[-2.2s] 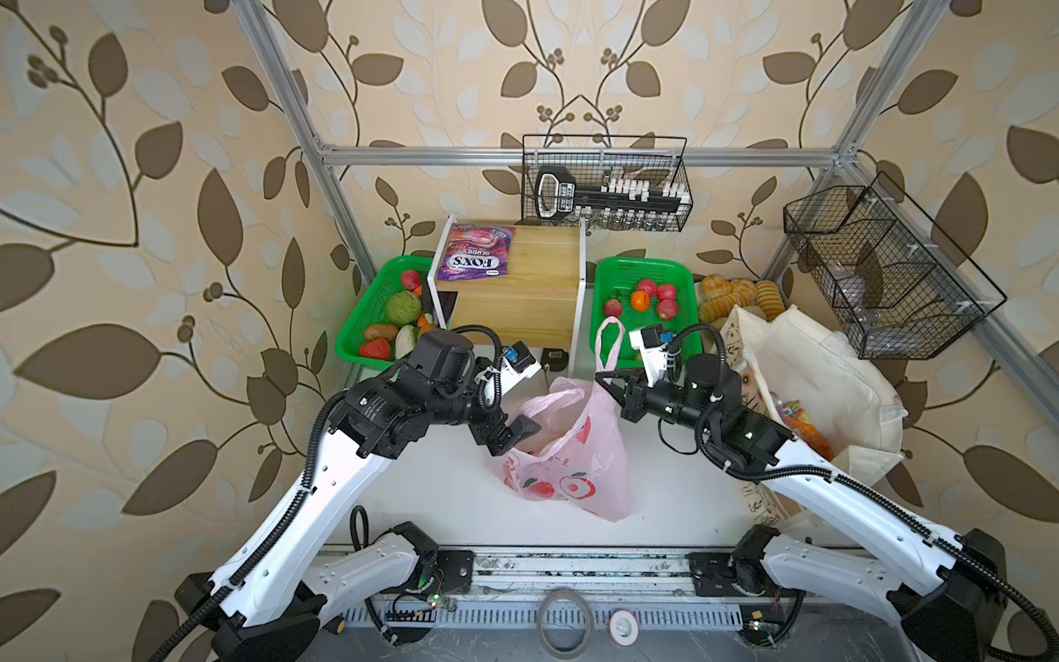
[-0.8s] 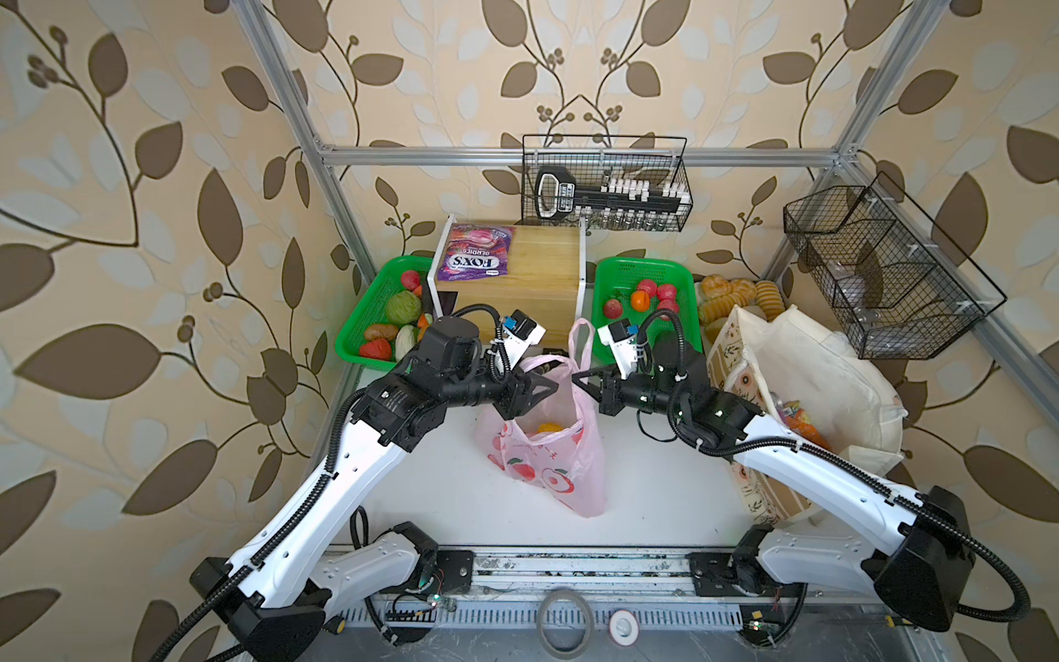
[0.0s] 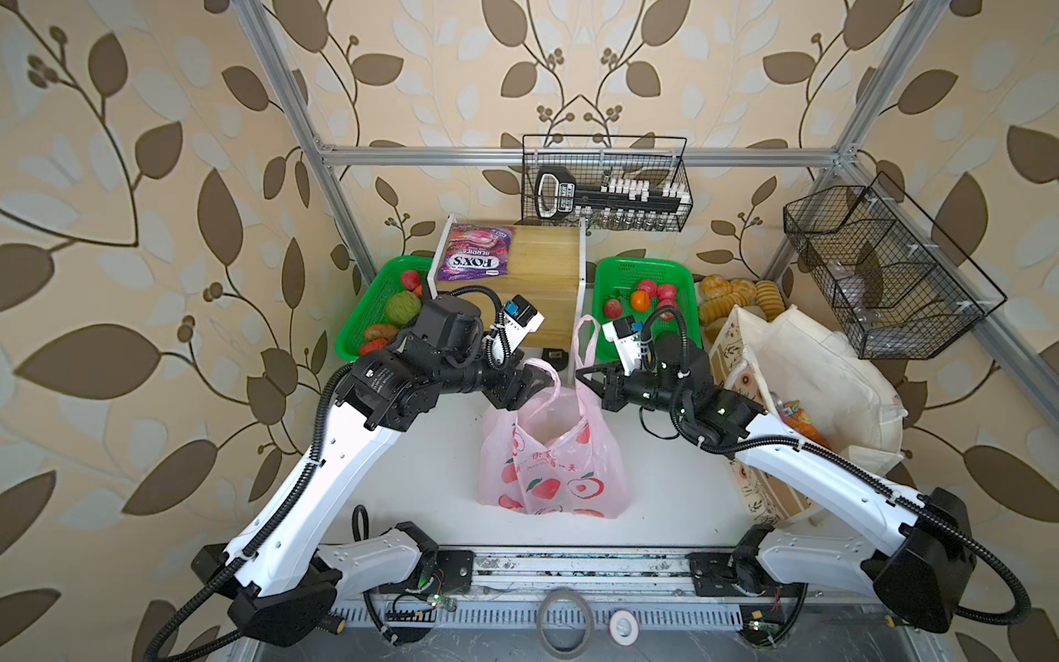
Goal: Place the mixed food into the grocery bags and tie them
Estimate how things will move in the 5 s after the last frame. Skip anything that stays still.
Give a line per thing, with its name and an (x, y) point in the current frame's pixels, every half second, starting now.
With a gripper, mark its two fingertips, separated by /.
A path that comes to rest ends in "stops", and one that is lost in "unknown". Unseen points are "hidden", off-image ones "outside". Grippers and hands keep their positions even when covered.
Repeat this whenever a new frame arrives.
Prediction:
robot's left gripper: (525, 357)/(549, 381) (503, 389)/(535, 421) (503, 367)/(537, 391) (494, 382)/(532, 412) (512, 344)/(543, 372) (529, 333)/(546, 348) (558, 346)/(558, 346) (589, 353)/(590, 354) (598, 346)/(599, 347) (606, 346)/(607, 347) (609, 346)/(610, 347)
robot's right gripper: (577, 374)/(578, 373) (584, 364)/(584, 364) (580, 367)/(580, 367) (594, 352)/(595, 352) (589, 357)/(589, 357) (585, 359)/(586, 359) (575, 362)/(576, 361) (559, 378)/(559, 377) (566, 389)/(568, 381) (562, 382)/(568, 367) (557, 376)/(563, 361)

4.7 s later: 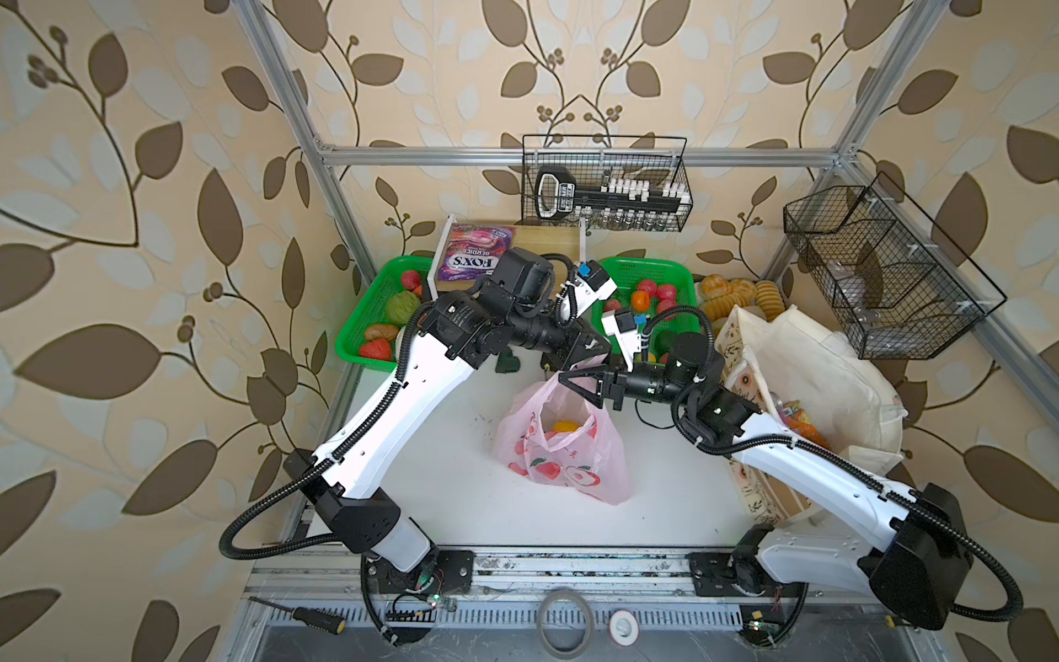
robot's left gripper: (609, 348)/(609, 349) (609, 345)/(610, 346) (609, 345)/(614, 349) (556, 319)/(592, 342) (557, 347)/(580, 354) (566, 344)/(567, 344) (560, 352)/(561, 352) (572, 411)/(573, 411) (571, 417)/(572, 417) stops
robot's right gripper: (560, 376)/(567, 360) (557, 373)/(565, 361) (561, 368)/(562, 367) (565, 368)/(566, 368) (564, 372)/(564, 372) (565, 373)/(567, 371) (572, 372)/(573, 372) (572, 369)/(573, 369) (570, 379)/(572, 379) stops

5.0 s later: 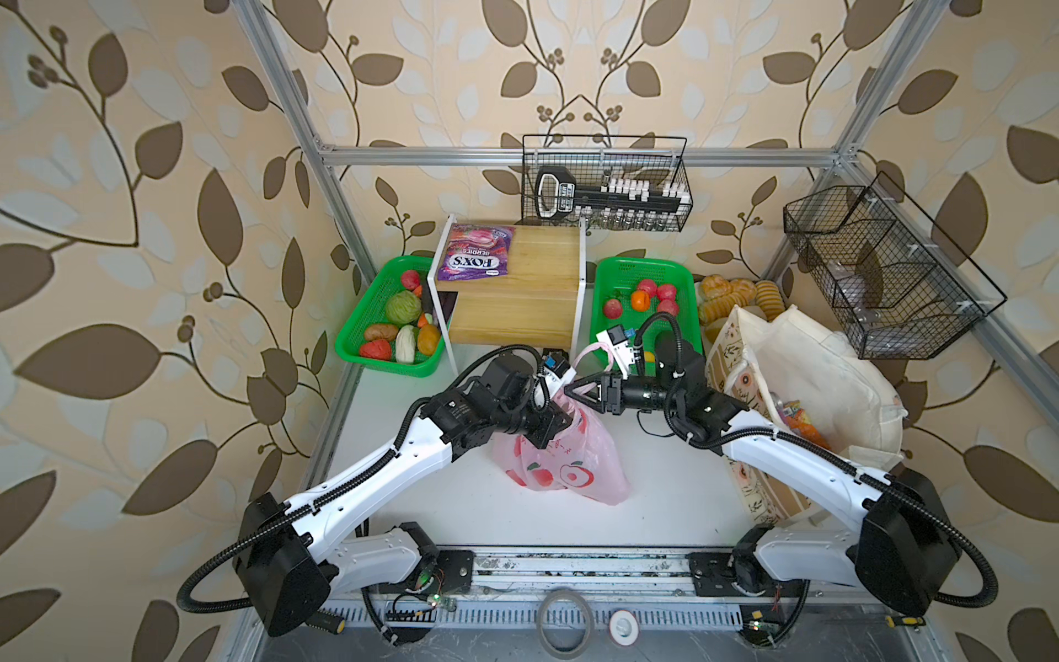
pink plastic bag: (564, 444) (564, 445) (564, 445) (565, 444) (565, 442) (563, 442) (562, 440) (568, 432) (574, 424) (570, 428) (567, 433)
robot's left gripper: (570, 421)/(572, 422) (565, 422)/(572, 428) (564, 425)/(567, 427) (557, 413)/(571, 427) (532, 379)/(563, 413) (543, 387)/(565, 418) (558, 389)/(569, 404) (571, 390)/(572, 392) (569, 380)/(570, 381) (560, 383)/(561, 383) (558, 385)/(559, 385)
robot's right gripper: (565, 390)/(573, 386) (567, 388)/(568, 388) (563, 392)/(568, 388) (567, 387)/(568, 387) (567, 385)/(567, 385) (567, 385)/(567, 385) (567, 387)/(567, 386) (573, 398)/(578, 387) (579, 416)/(579, 414) (563, 444)/(564, 435) (589, 402)/(597, 388)

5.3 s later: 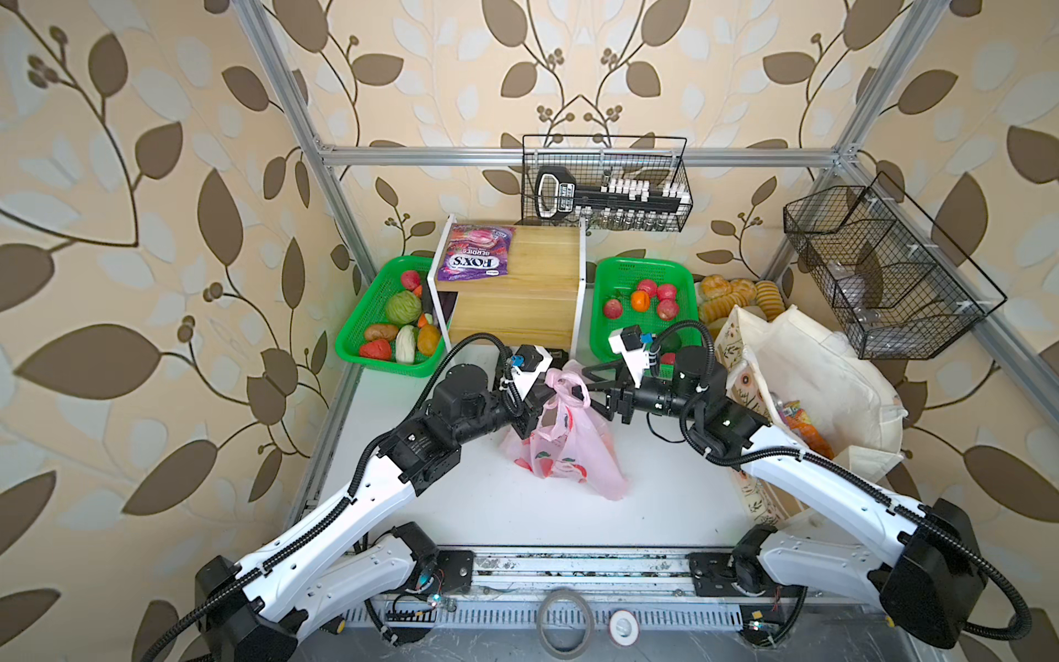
pink plastic bag: (564, 435) (558, 437) (552, 453) (551, 465) (553, 464) (550, 465) (549, 465) (551, 465) (552, 464) stops
robot's left gripper: (558, 385)/(559, 385) (552, 379)/(555, 382) (559, 387)/(562, 391) (566, 401)/(568, 403) (568, 399)/(569, 401) (569, 400)/(571, 403) (567, 400)/(569, 403) (566, 401)/(568, 403) (563, 398)/(565, 400) (563, 400)/(570, 407) (544, 395)/(565, 414)
robot's right gripper: (574, 389)/(583, 373) (564, 400)/(564, 393) (549, 444)/(549, 437) (563, 452)/(567, 437) (600, 407)/(600, 407) (565, 424)/(566, 423) (563, 423)/(567, 420) (562, 416)/(566, 413) (564, 408)/(564, 408) (576, 414)/(576, 413) (592, 411)/(593, 411)

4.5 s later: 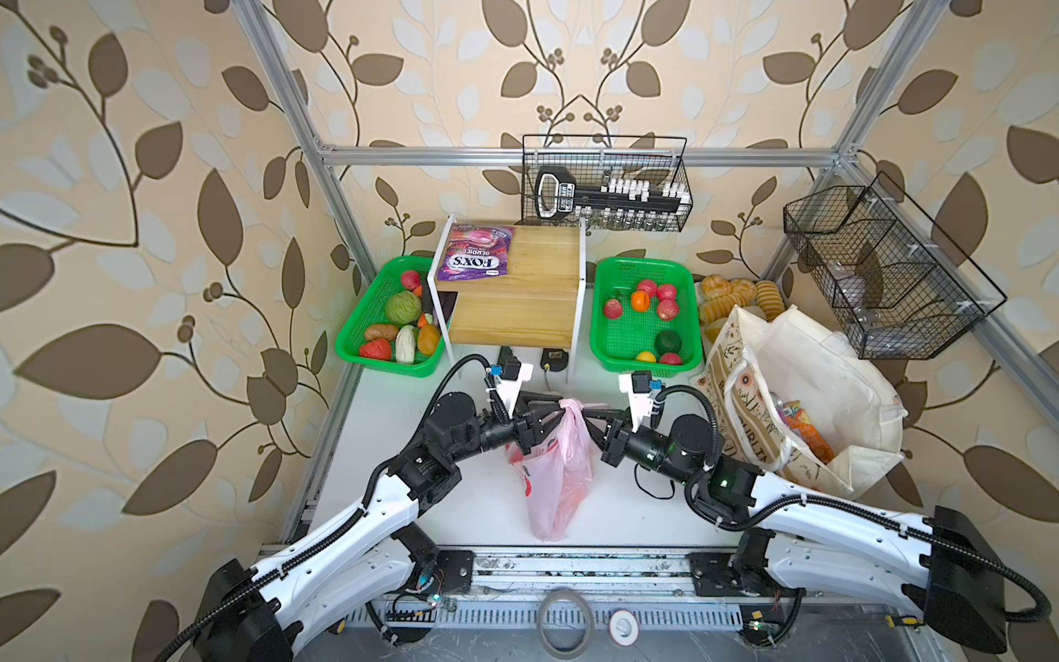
robot's left gripper: (563, 400)/(570, 407) (544, 395)/(565, 414) (559, 399)/(591, 425) (570, 420)/(575, 423) (530, 415)/(530, 415) (517, 423)/(518, 423) (524, 422)/(525, 422) stops
robot's right gripper: (576, 414)/(576, 413) (592, 411)/(593, 411) (595, 407)/(595, 406) (597, 407)/(598, 407) (612, 404)/(613, 404) (643, 396)/(643, 397) (626, 401)/(629, 401) (611, 405)/(623, 405) (613, 401)/(613, 402) (635, 393)/(636, 394) (607, 411)/(619, 420)

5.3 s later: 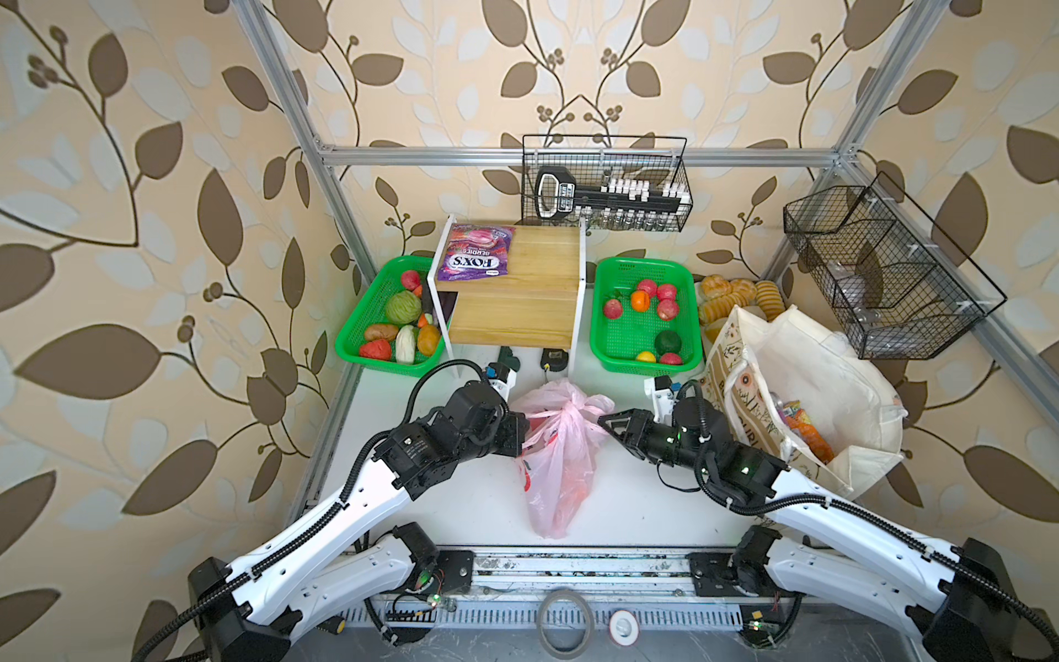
pink plastic bag: (561, 449) (562, 450) (567, 448) (569, 439) (560, 437) (561, 452) (560, 450) (558, 450) (556, 455) (560, 432) (566, 401)
robot's left gripper: (527, 424)/(528, 424) (524, 423)/(525, 423) (517, 422)/(518, 422) (484, 445)/(485, 445) (477, 430)/(478, 429) (474, 435)/(475, 435) (453, 460)/(476, 446) (429, 441)/(466, 424) stops
robot's right gripper: (600, 420)/(606, 427) (622, 408)/(622, 408) (649, 397)/(650, 398) (654, 409)/(655, 410) (665, 389)/(666, 389) (660, 388)/(661, 388) (650, 396)/(670, 398) (614, 374)/(638, 356) (561, 442)/(568, 403) (553, 443)/(554, 420) (582, 384)/(583, 382)

